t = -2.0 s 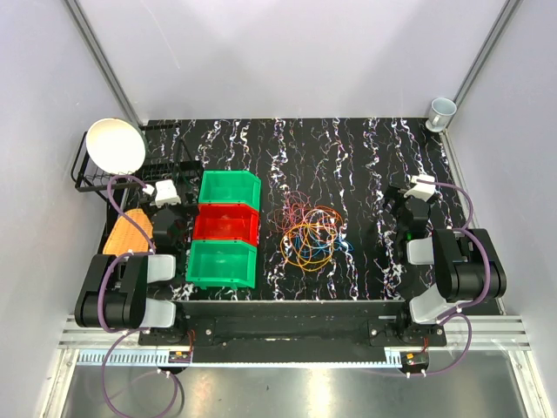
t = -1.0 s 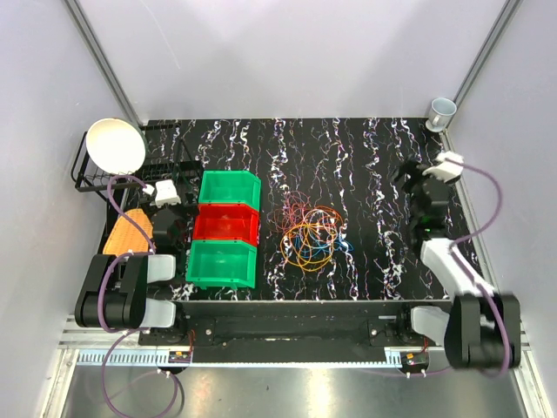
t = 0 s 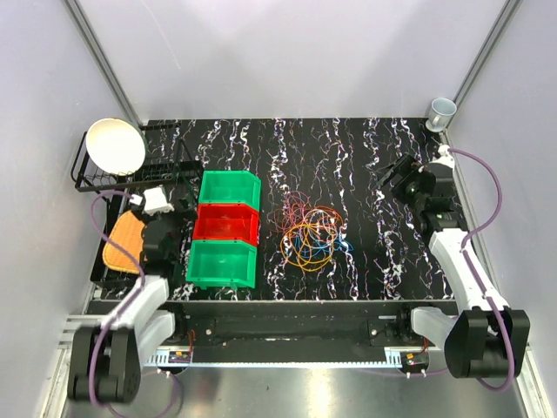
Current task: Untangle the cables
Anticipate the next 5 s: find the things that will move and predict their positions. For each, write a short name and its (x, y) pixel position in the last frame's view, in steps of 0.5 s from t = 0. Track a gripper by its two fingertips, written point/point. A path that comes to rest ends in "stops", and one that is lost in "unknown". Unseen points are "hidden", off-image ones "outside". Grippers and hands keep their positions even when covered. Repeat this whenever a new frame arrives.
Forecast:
thin dark brown cable: (298, 219) (298, 219) (298, 219) (298, 219) (298, 219) (298, 219) (298, 219) (297, 214) (294, 187) (304, 165) (313, 162)
robot's left gripper: (157, 201)/(186, 194) (159, 222)/(186, 211) (177, 242)/(197, 224) (183, 237)/(205, 222) (235, 226)/(260, 224) (257, 220)/(279, 222) (271, 216)/(283, 218) (280, 209)/(280, 209) (292, 145)/(292, 145) (302, 118)/(302, 118) (305, 115)/(305, 115)
robot's right gripper: (378, 172)/(398, 186) (381, 178)/(401, 193) (387, 184)/(407, 200) (382, 186)/(401, 203) (364, 191)/(384, 206) (362, 192)/(383, 205) (359, 194)/(380, 207) (359, 195)/(380, 207) (357, 190)/(377, 202) (348, 181)/(365, 186) (330, 181)/(345, 177)

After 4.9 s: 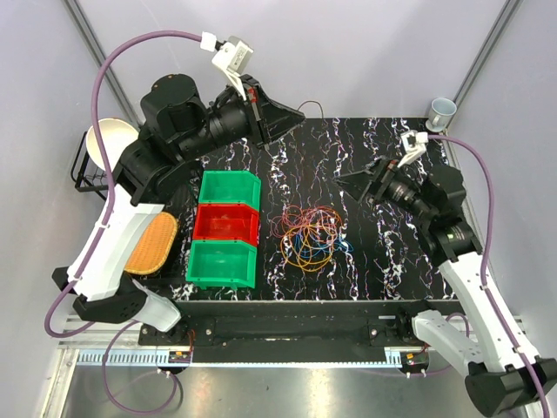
thin dark brown cable: (312, 162) (317, 162) (316, 165) (320, 165) (325, 153) (324, 154) (314, 161) (310, 164) (308, 164) (298, 160) (252, 155)
robot's left gripper: (304, 115)/(304, 115) (308, 117)/(308, 117) (304, 122)/(304, 122) (262, 139)/(288, 149) (250, 158)/(275, 171) (256, 157)/(279, 177) (258, 143)/(280, 169) (281, 146)/(299, 166) (299, 158)/(299, 158) (285, 150)/(285, 150) (240, 136)/(240, 136)
robot's right gripper: (334, 179)/(350, 176) (307, 185)/(326, 178) (301, 179)/(301, 179) (306, 137)/(306, 137) (314, 107)/(314, 107) (304, 121)/(304, 121) (290, 141)/(290, 141) (287, 147)/(287, 147) (287, 147)/(287, 147) (293, 167)/(306, 161) (314, 196)/(334, 195)

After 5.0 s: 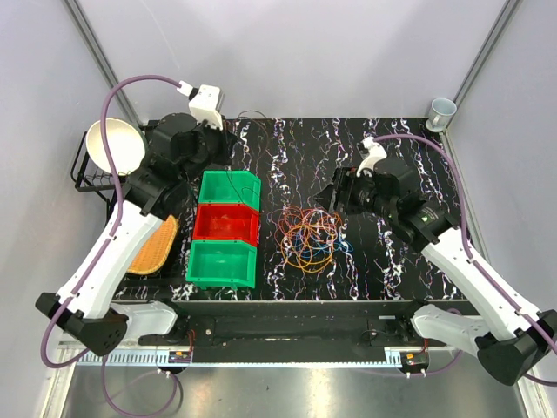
thin dark brown cable: (248, 154) (239, 157) (233, 169) (230, 181) (228, 185) stops
robot's left gripper: (236, 136)/(236, 136) (223, 136)/(223, 136) (220, 144)/(220, 144) (212, 162)/(212, 162) (206, 171)/(206, 171) (205, 178)/(205, 178) (211, 173)/(211, 173) (211, 186)/(211, 186) (203, 187)/(216, 180) (210, 178)/(231, 169) (202, 189)/(232, 180)
robot's right gripper: (314, 198)/(334, 197) (313, 203)/(333, 202) (312, 206)/(331, 205) (313, 209)/(331, 208) (312, 213)/(329, 212) (314, 215)/(331, 214) (312, 216)/(329, 214) (312, 216)/(328, 214) (311, 218)/(327, 216) (311, 217)/(327, 215) (314, 214)/(332, 214)

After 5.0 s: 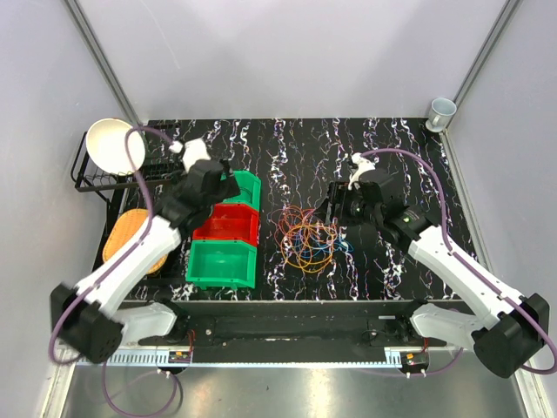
pink cable: (298, 225) (298, 225) (298, 225) (298, 225) (298, 225) (298, 225) (298, 225) (298, 225) (298, 224) (297, 215) (292, 182)
robot's left gripper: (200, 190)/(230, 181) (232, 206)/(257, 206) (271, 213)/(291, 217) (292, 224)/(309, 227) (277, 232)/(301, 233) (262, 240)/(290, 233) (268, 239)/(295, 231) (270, 239)/(296, 231) (283, 231)/(285, 230) (286, 216)/(286, 216) (281, 163)/(281, 163)
robot's right gripper: (314, 214)/(333, 213) (324, 208)/(343, 212) (332, 223)/(349, 228) (343, 217)/(359, 223) (337, 219)/(352, 224) (334, 221)/(349, 226) (333, 224)/(348, 229) stops

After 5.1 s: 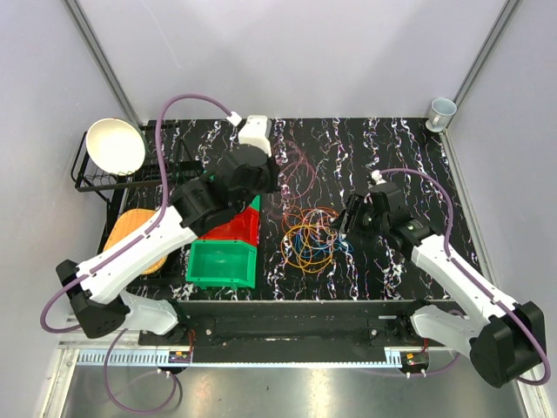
pink cable: (292, 177) (279, 198) (255, 202) (232, 206) (227, 221) (228, 225) stops
robot's left gripper: (279, 167)/(279, 167) (267, 187)/(267, 187) (232, 189)/(232, 189) (208, 190)/(208, 190) (208, 207)/(208, 207) (214, 214)/(214, 214) (211, 217)/(211, 217) (217, 217)/(217, 217) (210, 207)/(210, 207) (215, 199)/(215, 199) (220, 220)/(223, 216)
robot's right gripper: (331, 226)/(345, 231) (326, 222)/(339, 226) (325, 228)/(338, 233) (325, 230)/(338, 234) (325, 231)/(338, 236) (325, 233)/(338, 237) stops

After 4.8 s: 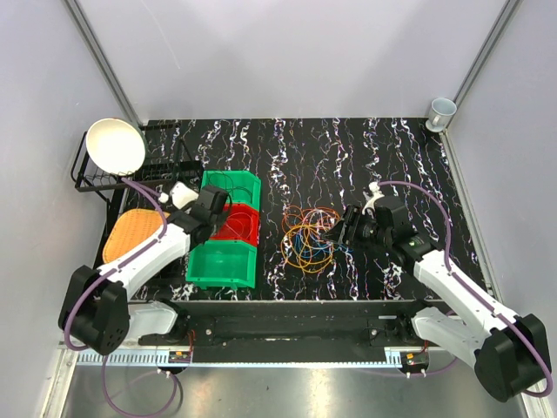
white cable: (319, 230) (319, 230) (319, 230) (319, 230) (319, 230) (319, 230) (319, 219) (320, 190) (324, 176) (324, 193) (324, 195)
yellow cable: (308, 246) (308, 246) (308, 246) (308, 246) (308, 246) (308, 246) (308, 246) (302, 244) (297, 242) (300, 241) (302, 241)
robot's left gripper: (219, 216)/(219, 216) (218, 220)/(232, 205) (237, 212)/(259, 204) (270, 225)/(292, 228) (291, 231)/(310, 236) (292, 225)/(309, 230) (285, 227)/(302, 231) (281, 218)/(299, 221) (278, 215)/(299, 221) (294, 222)/(316, 235) (319, 221)/(340, 235)
robot's right gripper: (324, 236)/(337, 240) (324, 237)/(337, 241) (325, 237)/(337, 241) (328, 237)/(341, 242) (329, 237)/(344, 243) (320, 224)/(335, 229) (323, 221)/(323, 221) (320, 165)/(320, 165) (333, 144)/(333, 144) (329, 165)/(329, 165) (329, 166)/(329, 166)

